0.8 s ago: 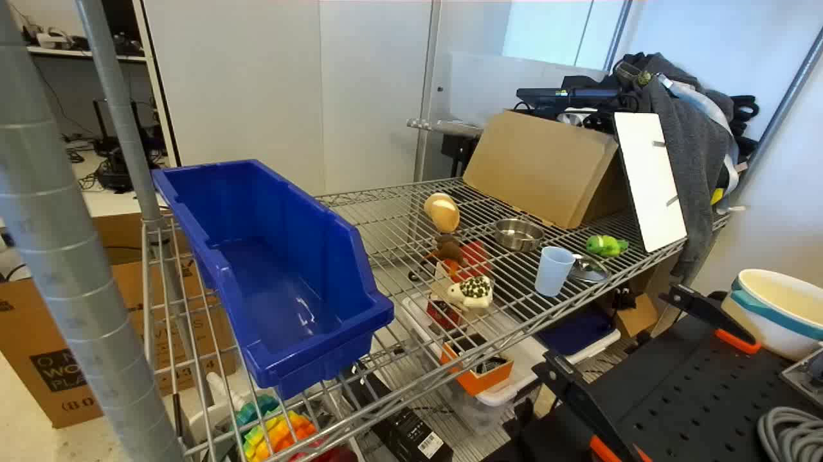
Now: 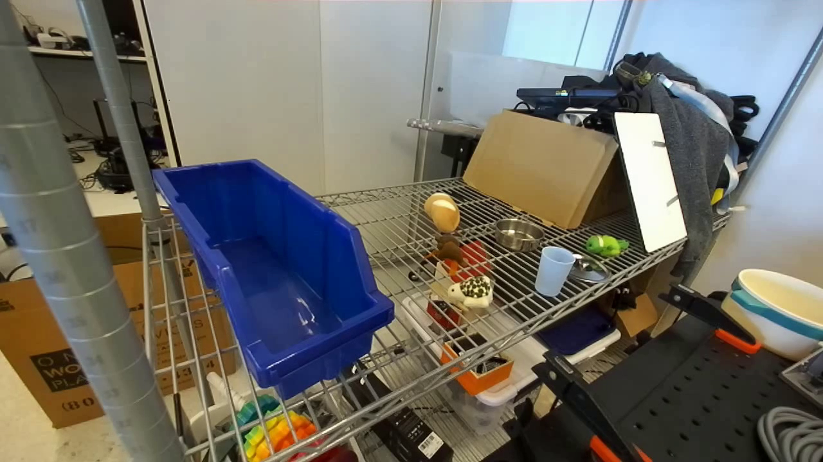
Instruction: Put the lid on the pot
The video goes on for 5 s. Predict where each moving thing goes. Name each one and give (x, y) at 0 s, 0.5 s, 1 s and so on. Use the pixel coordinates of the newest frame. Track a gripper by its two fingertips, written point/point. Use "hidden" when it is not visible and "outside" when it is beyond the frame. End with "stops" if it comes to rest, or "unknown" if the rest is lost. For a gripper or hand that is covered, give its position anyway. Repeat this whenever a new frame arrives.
silver metal pot lid: (586, 269) (586, 269) (586, 269) (586, 269) (586, 269) (586, 269) (586, 269) (586, 269) (582, 256) (555, 219) (526, 214)
gripper: outside (726, 41)/(675, 42) (676, 124)/(629, 121) (633, 184)/(588, 177) (615, 224)/(571, 221) (616, 253)/(573, 254) (608, 262)/(572, 263) (593, 267)/(580, 267) (589, 257)/(580, 257) (563, 212)/(554, 212) (528, 209)/(520, 209)

